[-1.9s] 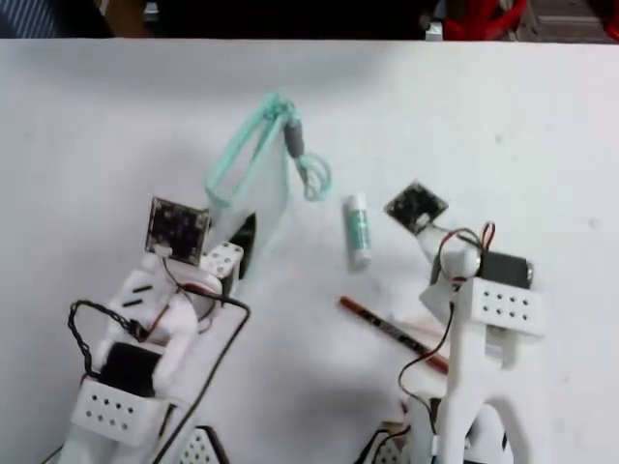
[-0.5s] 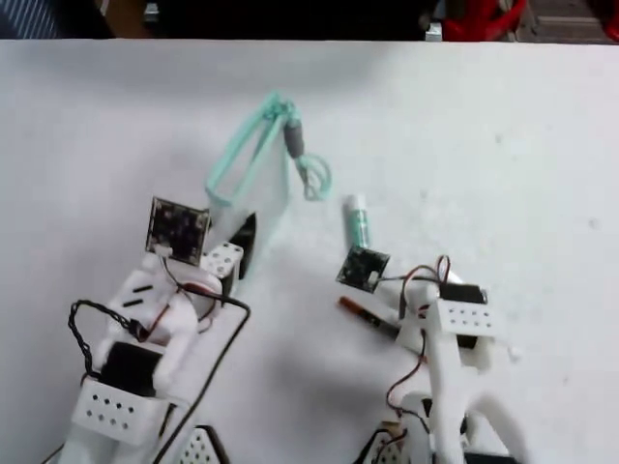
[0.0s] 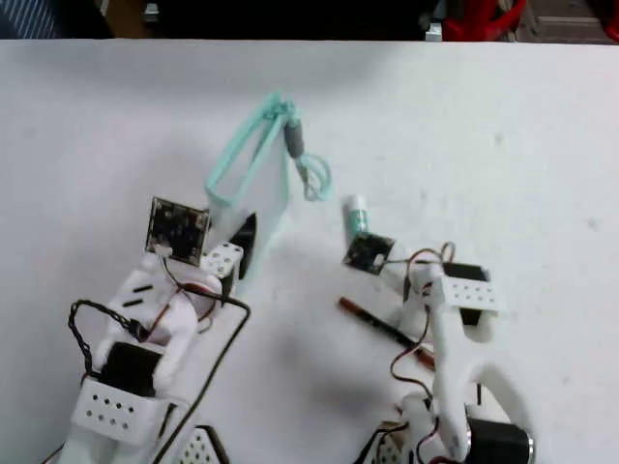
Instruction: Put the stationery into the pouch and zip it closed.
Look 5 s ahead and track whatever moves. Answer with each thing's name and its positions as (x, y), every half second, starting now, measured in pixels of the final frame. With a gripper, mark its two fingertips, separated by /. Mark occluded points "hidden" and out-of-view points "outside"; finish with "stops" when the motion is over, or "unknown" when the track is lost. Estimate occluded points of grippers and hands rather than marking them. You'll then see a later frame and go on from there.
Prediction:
pale pink pen: hidden hidden (390, 108) (263, 67) (206, 79) (212, 108) hidden hidden hidden hidden hidden
light blue correction tape: hidden (456, 289) (456, 289) hidden (456, 289) (456, 289) hidden (456, 289) hidden hidden (356, 132)
left gripper: (221, 204)/(255, 213) (228, 210)/(265, 220) (228, 210)/(266, 220) (228, 210)/(266, 221) (228, 210)/(265, 221) (228, 210)/(265, 222) (229, 212)/(267, 223) stops
right gripper: (444, 336)/(453, 323) (457, 273)/(467, 261) (374, 103)/(397, 96) (234, 51)/(262, 42) (179, 63)/(206, 54) (230, 99)/(254, 88) (335, 155)/(362, 143) (453, 290)/(478, 267) (457, 287)/(478, 268) (464, 265)/(482, 250) (353, 141)/(378, 126)

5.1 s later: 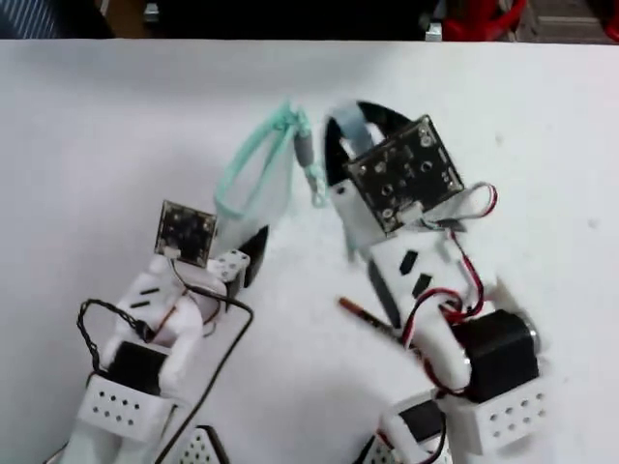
translucent pouch with teal zipper: (258, 186) (258, 186) (258, 186) (258, 186) (258, 186) (249, 184) stops
light blue correction tape: (356, 132) (249, 111) (255, 118) (262, 124) hidden hidden hidden hidden hidden hidden hidden
green and white glue stick: (359, 230) hidden hidden hidden hidden (359, 230) (359, 230) (364, 227) (373, 223) (357, 188) (296, 117)
left gripper: (232, 214)/(269, 225) (232, 214)/(269, 225) (232, 214)/(269, 226) (232, 214)/(269, 226) (232, 214)/(269, 226) (215, 208)/(258, 217) (205, 204)/(254, 211) (206, 204)/(255, 212) (206, 204)/(255, 212) (209, 204)/(258, 213) (215, 205)/(263, 217)
right gripper: (331, 116)/(357, 101) (216, 93)/(243, 77) (228, 108)/(260, 89) (241, 124)/(277, 102) (251, 133)/(274, 120) (333, 130)/(347, 127) (369, 179)/(394, 174) (360, 212)/(390, 206) (365, 209)/(389, 205) (339, 170)/(361, 163) (262, 91)/(290, 75)

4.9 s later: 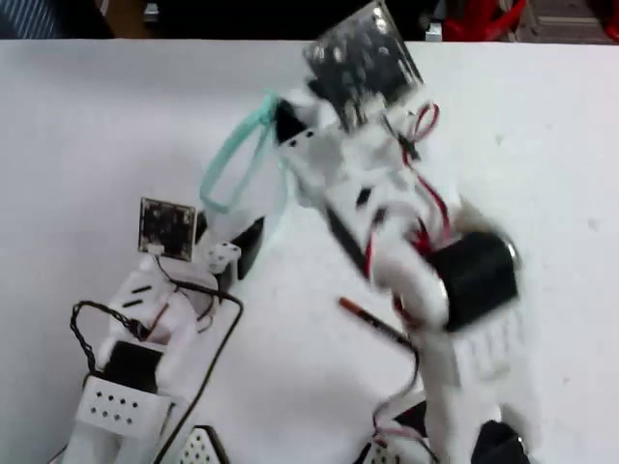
green and white glue stick: (313, 124) (226, 89) hidden hidden hidden hidden hidden hidden hidden hidden hidden
red and black marker: (398, 337) (398, 337) (398, 337) (398, 337) (398, 337) (398, 337) (398, 337) hidden (346, 121) (217, 66) hidden
left gripper: (215, 205)/(263, 217) (216, 205)/(265, 218) (216, 205)/(264, 218) (209, 203)/(259, 214) (203, 202)/(254, 210) stops
right gripper: (280, 98)/(309, 82) (190, 64)/(217, 45) (214, 118)/(248, 95) (295, 166)/(327, 146) (376, 215)/(407, 198) (364, 326)/(391, 304) (369, 330)/(381, 317) (381, 281)/(393, 273) (320, 96)/(340, 85) (189, 35)/(210, 26) (191, 136)/(206, 125)

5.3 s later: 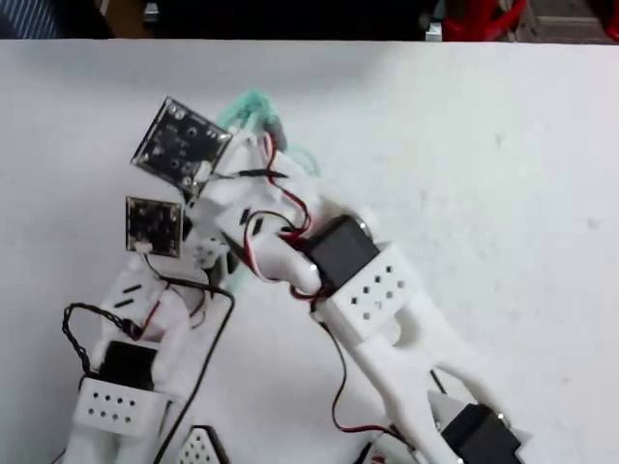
translucent pouch with teal zipper: (241, 181) (241, 183) (240, 186) (238, 189) (239, 188) (236, 188) (233, 187) (231, 186) (227, 182) (228, 182) (236, 186)
left gripper: (200, 201)/(251, 209) (200, 201)/(251, 209) (197, 201)/(251, 209) (188, 201)/(247, 207) (192, 199)/(244, 198) (191, 198)/(234, 193) (191, 198)/(230, 191) (191, 198)/(230, 191) (189, 197)/(227, 190) (191, 196)/(231, 192) (197, 198)/(235, 192)
right gripper: (192, 197)/(204, 185) (232, 153)/(250, 139) (262, 119)/(285, 104) (257, 127)/(279, 111) (257, 125)/(279, 110) (250, 124)/(267, 111) (248, 116)/(262, 107) (238, 154)/(288, 102) (231, 142)/(266, 96) (243, 146)/(261, 119) (253, 159)/(278, 125)

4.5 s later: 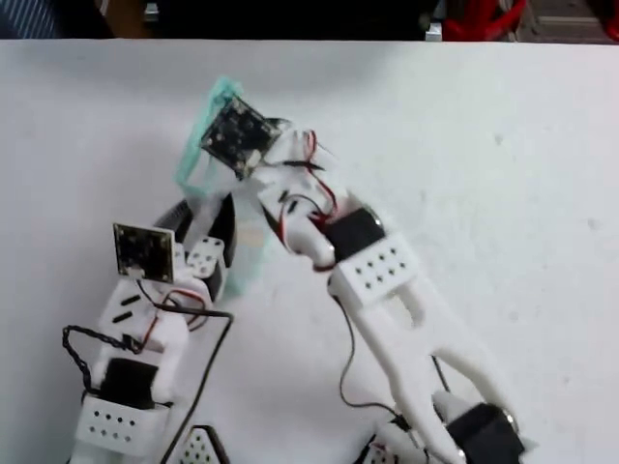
translucent pouch with teal zipper: (228, 182) (236, 186) (243, 190) (243, 192) (244, 192) (245, 192) (249, 188) stops
left gripper: (191, 196)/(231, 192) (197, 198)/(235, 192) (204, 199)/(240, 192) (207, 202)/(240, 197) (210, 203)/(241, 200) (211, 202)/(243, 201) (212, 203)/(244, 201) (210, 204)/(243, 202) (210, 206)/(243, 203) stops
right gripper: (243, 146)/(261, 119) (253, 159)/(278, 125) (263, 171)/(294, 130) (258, 166)/(304, 108) (257, 159)/(302, 104) (261, 150)/(282, 131) (241, 191)/(256, 179) (219, 238)/(236, 227) (270, 237)/(294, 200) (348, 227)/(380, 152) (291, 218)/(330, 146)

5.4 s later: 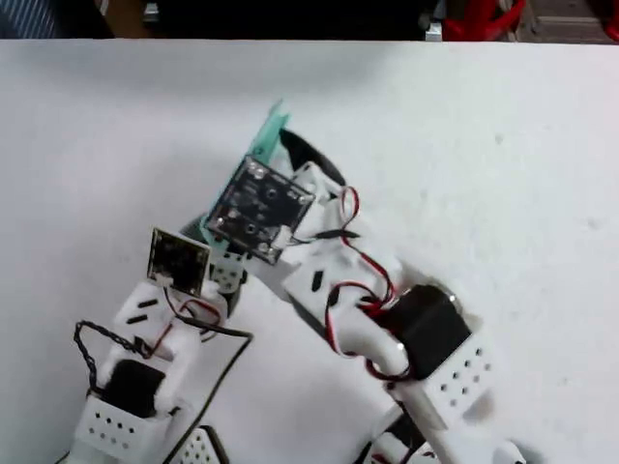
translucent pouch with teal zipper: (251, 188) (253, 188) (277, 189) (299, 189) (305, 184) (305, 178) (313, 188) (319, 195) (318, 194) (317, 194) (318, 202)
left gripper: (216, 210)/(248, 209) (216, 210)/(248, 209) (221, 204)/(263, 208) (233, 193)/(284, 209) (239, 174)/(299, 196) (239, 171)/(304, 192) (248, 188)/(309, 218) (254, 198)/(312, 234) (254, 200)/(312, 235) (253, 201)/(311, 236) (238, 193)/(301, 224)
right gripper: (233, 197)/(280, 130) (234, 188)/(264, 157) (264, 161)/(290, 146) (288, 158)/(312, 146) (307, 198)/(325, 185) (310, 213)/(327, 200) (305, 205)/(330, 185) (303, 200)/(339, 173) (302, 196)/(347, 166) (301, 192)/(337, 171) (325, 207)/(344, 195)

